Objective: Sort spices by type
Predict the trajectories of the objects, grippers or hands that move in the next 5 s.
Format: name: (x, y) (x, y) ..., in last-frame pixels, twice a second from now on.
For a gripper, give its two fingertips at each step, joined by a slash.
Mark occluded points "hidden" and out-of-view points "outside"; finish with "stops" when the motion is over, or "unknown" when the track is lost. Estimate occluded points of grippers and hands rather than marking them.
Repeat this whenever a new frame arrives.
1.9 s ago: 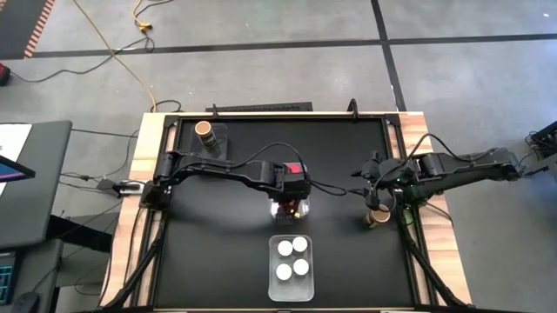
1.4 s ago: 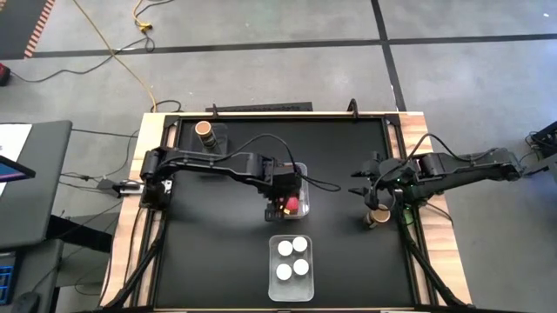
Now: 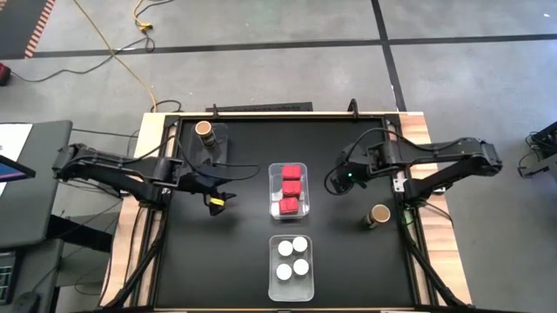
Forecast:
spice bottle with tan cap: (376, 217) (376, 217) (376, 217) (376, 217) (376, 217) (376, 217) (376, 217) (372, 214) (344, 180) (301, 178) (254, 186)
robot's left gripper: (234, 182)/(237, 196) (233, 183)/(235, 197) (233, 183)/(235, 197) (233, 183)/(235, 197) (234, 183)/(236, 197) (234, 183)/(236, 197) (234, 183)/(236, 197) (230, 183)/(232, 197) (212, 178)/(213, 192) stops
robot's right gripper: (338, 180)/(352, 172) (337, 178)/(352, 170) (335, 179)/(354, 170) (360, 197)/(383, 192) (370, 209)/(392, 204) (370, 217)/(393, 213) (372, 218)/(390, 215) (371, 217)/(389, 213) (349, 184)/(366, 178) (291, 163)/(304, 149) (257, 190)/(262, 173)

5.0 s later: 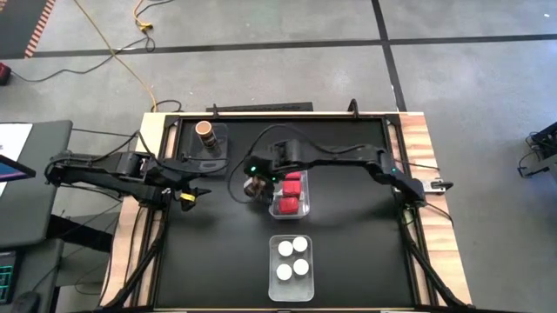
spice bottle with tan cap: (254, 186) (255, 192) (256, 198) stops
robot's left gripper: (209, 177)/(211, 191) (209, 178)/(211, 191) (209, 178)/(211, 191) (209, 178)/(211, 191) (209, 178)/(211, 191) (209, 178)/(211, 191) (209, 178)/(211, 191) (222, 179)/(223, 193) (240, 180)/(242, 194) (258, 186)/(260, 200) (260, 188)/(263, 201)
robot's right gripper: (257, 190)/(262, 173) (257, 203)/(261, 186) (256, 205)/(256, 186) (257, 208)/(255, 190) (253, 209)/(252, 190) (252, 209)/(253, 189) (256, 204)/(256, 181) (290, 193)/(294, 168) (327, 198)/(333, 177) (337, 196)/(344, 177) (333, 203)/(336, 183)

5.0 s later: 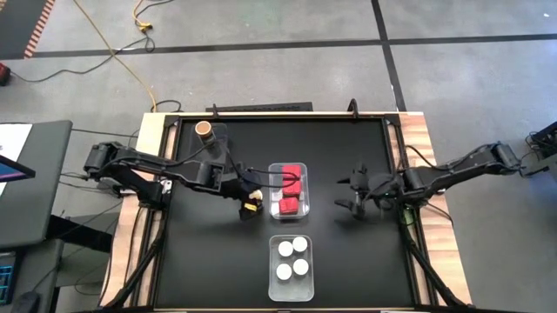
robot's right gripper: (333, 203)/(336, 183) (340, 205)/(338, 185) (351, 201)/(346, 179) (359, 210)/(351, 186) (352, 208)/(346, 184) stops

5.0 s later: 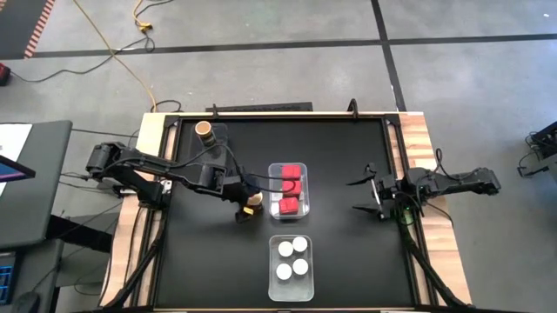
spice bottle with tan cap: (255, 202) (255, 202) (255, 202) (255, 202) (255, 201) (254, 199) (242, 188) (231, 177) (215, 161) (207, 150) (209, 152)
robot's left gripper: (256, 189)/(258, 209) (257, 189)/(258, 209) (258, 188)/(260, 208) (258, 188)/(260, 208) (257, 190)/(259, 207) (259, 191)/(260, 206) (259, 190)/(261, 205) (244, 171)/(245, 187) (213, 149)/(215, 165) (206, 138)/(208, 153) (209, 138)/(213, 152)

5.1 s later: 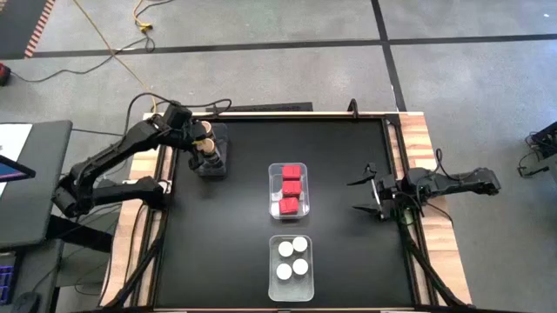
robot's left gripper: (209, 139)/(213, 152) (215, 141)/(218, 153) (212, 138)/(216, 151) (210, 138)/(215, 151) (210, 139)/(215, 152) (209, 140)/(214, 154) (208, 136)/(214, 153) (199, 137)/(208, 153) (221, 149)/(225, 168) (228, 163)/(230, 185) (229, 178)/(226, 201)

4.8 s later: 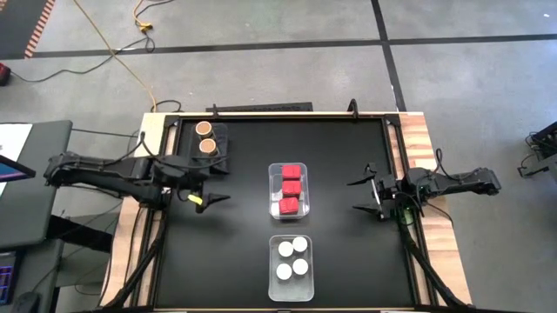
robot's left gripper: (230, 175)/(229, 197) (217, 175)/(213, 198) (214, 175)/(211, 197) (214, 173)/(213, 195) (217, 171)/(217, 193) (218, 178)/(216, 200) stops

